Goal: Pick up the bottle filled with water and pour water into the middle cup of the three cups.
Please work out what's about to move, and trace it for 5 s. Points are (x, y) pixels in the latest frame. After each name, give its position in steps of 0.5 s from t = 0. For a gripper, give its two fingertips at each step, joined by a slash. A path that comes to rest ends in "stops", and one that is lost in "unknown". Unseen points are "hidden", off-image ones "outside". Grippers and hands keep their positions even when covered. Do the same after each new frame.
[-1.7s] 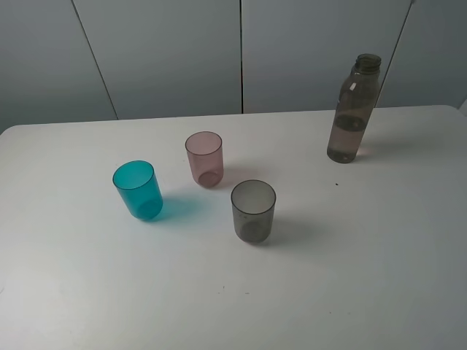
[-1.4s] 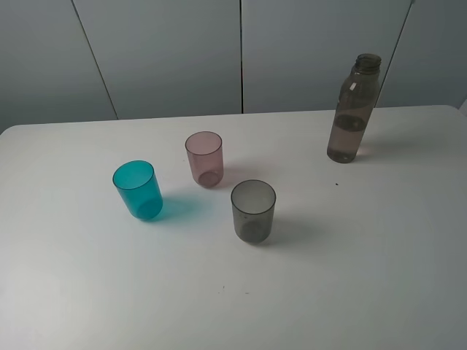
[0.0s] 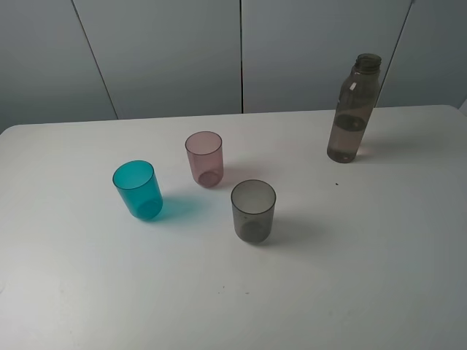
black robot gripper: outside outside (350, 157)/(371, 143) (333, 156)/(364, 145) (330, 143)/(367, 136) (327, 132)/(369, 127) (326, 126)/(369, 122) (323, 119)/(367, 117) (323, 117)/(367, 115) (323, 114)/(367, 113) (319, 107)/(361, 106)

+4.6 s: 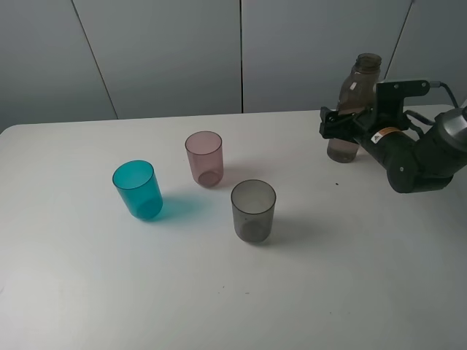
translucent brown water bottle: (354, 109) (347, 100) (340, 91) (307, 82) (281, 77) (276, 89) (272, 103) (265, 108) (262, 107) (261, 105) (260, 104)
black robot gripper: (323, 114)/(367, 113) (319, 106)/(360, 104) (315, 97)/(352, 95) (286, 92)/(321, 85) (262, 92)/(297, 79) (261, 105)/(292, 85) (261, 121)/(282, 91) (259, 127)/(268, 93) (260, 126)/(261, 91) (262, 125)/(257, 90) (263, 124)/(253, 89)

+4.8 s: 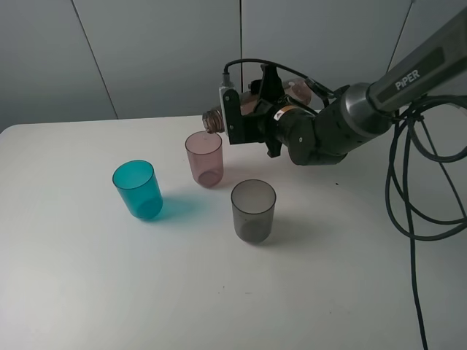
translucent brown water bottle: (260, 104) (260, 104) (260, 103) (259, 101) (258, 98) (258, 96) (256, 92) (250, 84) (246, 82) (245, 83) (255, 80)
black robot gripper: (263, 124)/(254, 89) (265, 124)/(253, 89) (266, 122)/(253, 88) (266, 119)/(251, 85) (266, 116)/(250, 83) (267, 114)/(248, 82) (266, 109)/(245, 79) (262, 100)/(237, 72) (259, 98)/(233, 71) (256, 100)/(233, 70) (254, 97)/(253, 68)

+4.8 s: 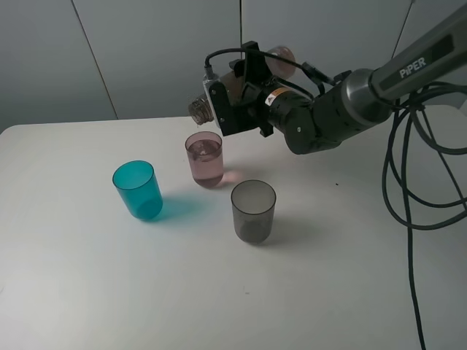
translucent brown water bottle: (244, 85) (271, 72) (283, 80) (285, 105) (284, 108) (288, 110) stops
black robot gripper: (252, 103)/(236, 69) (258, 87)/(280, 67) (261, 92)/(300, 79) (262, 113)/(301, 104) (262, 115)/(301, 106) (260, 122)/(308, 110) (289, 139)/(330, 128) (338, 92)/(356, 77) outside outside outside

